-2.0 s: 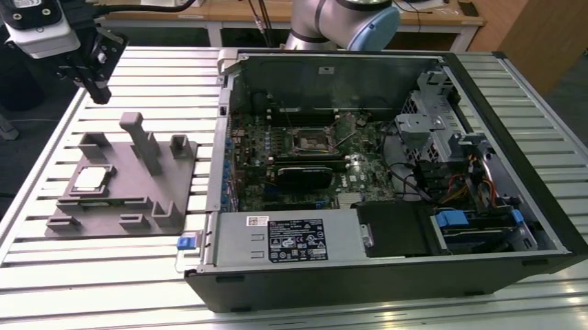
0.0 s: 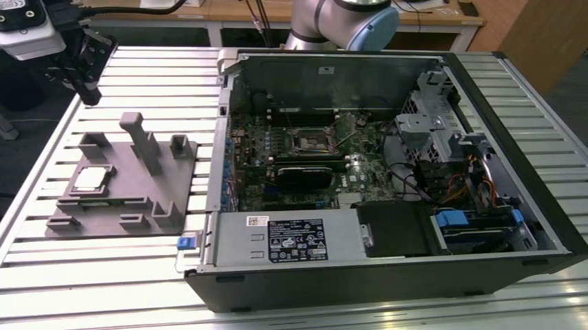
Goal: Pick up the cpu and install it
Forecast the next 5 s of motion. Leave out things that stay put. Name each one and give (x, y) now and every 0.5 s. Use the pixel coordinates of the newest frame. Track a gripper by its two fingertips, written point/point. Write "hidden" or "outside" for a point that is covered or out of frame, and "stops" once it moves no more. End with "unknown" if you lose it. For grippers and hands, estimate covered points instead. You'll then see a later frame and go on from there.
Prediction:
gripper: (99, 107)/(99, 107) (97, 107)/(97, 107) (94, 108)/(94, 108) (92, 108)/(91, 108) (90, 108)/(89, 108) (87, 109)/(87, 109) (85, 109)/(85, 109) (83, 109)/(83, 109) (80, 110)/(80, 110) (76, 111)/(75, 111) (69, 111)/(68, 111)

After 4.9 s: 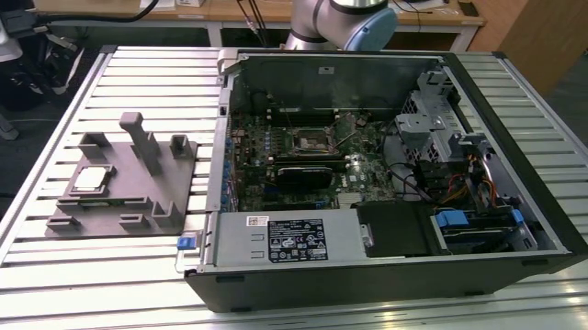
gripper: (70, 111)/(70, 111) (63, 112)/(63, 112) (57, 113)/(57, 113) (52, 113)/(51, 113) (50, 114)/(50, 114) (50, 115)/(50, 115) (51, 116)/(51, 116) (52, 117)/(51, 117) (52, 117)/(52, 117) (53, 118)/(52, 118) (59, 121)/(49, 120)

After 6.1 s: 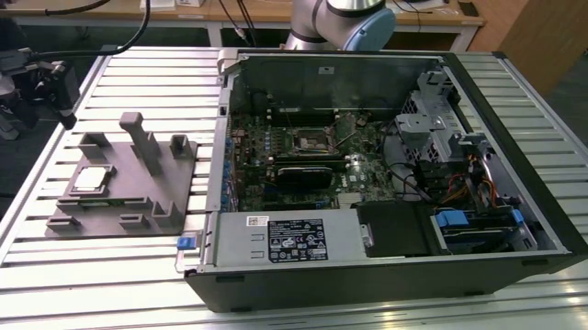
gripper: (75, 131)/(41, 129) (78, 134)/(44, 133) (80, 137)/(46, 136) (82, 140)/(48, 139) (84, 144)/(51, 142) (85, 147)/(53, 145) (87, 149)/(52, 147) (90, 152)/(53, 150) (92, 154)/(56, 152) stops

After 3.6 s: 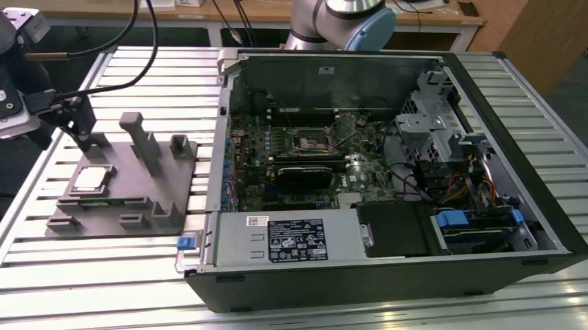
gripper: (91, 152)/(54, 150) (92, 154)/(56, 153) (93, 156)/(57, 154) (94, 157)/(58, 155) (95, 157)/(59, 156) (95, 158)/(60, 156) (96, 159)/(60, 157) (96, 159)/(61, 158) (97, 160)/(62, 158) stops

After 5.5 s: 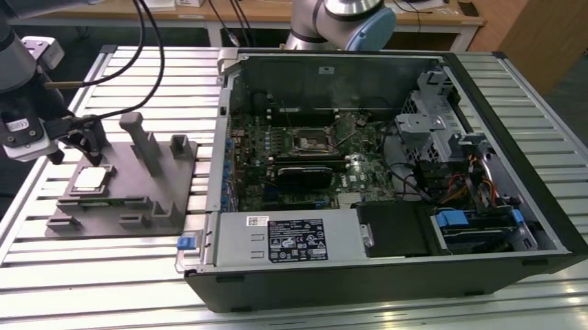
gripper: (100, 166)/(66, 165) (100, 169)/(66, 168) (101, 172)/(68, 171) (103, 175)/(69, 173) (104, 177)/(72, 176) (106, 179)/(73, 177) (106, 180)/(74, 179) (107, 182)/(75, 181) stops

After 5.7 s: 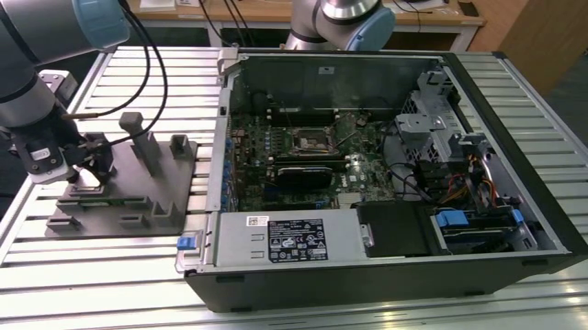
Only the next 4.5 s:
silver square CPU: (90, 178) (89, 178) (87, 178) (87, 178) (85, 176) (82, 173) (77, 169) (75, 167) (74, 167) (71, 164)
gripper: (106, 184)/(79, 183) (105, 183)/(78, 183) (104, 184)/(77, 183) (103, 184)/(78, 184) (103, 183)/(78, 183) (100, 180)/(75, 180) (97, 175)/(71, 175) (95, 173)/(69, 172) stops

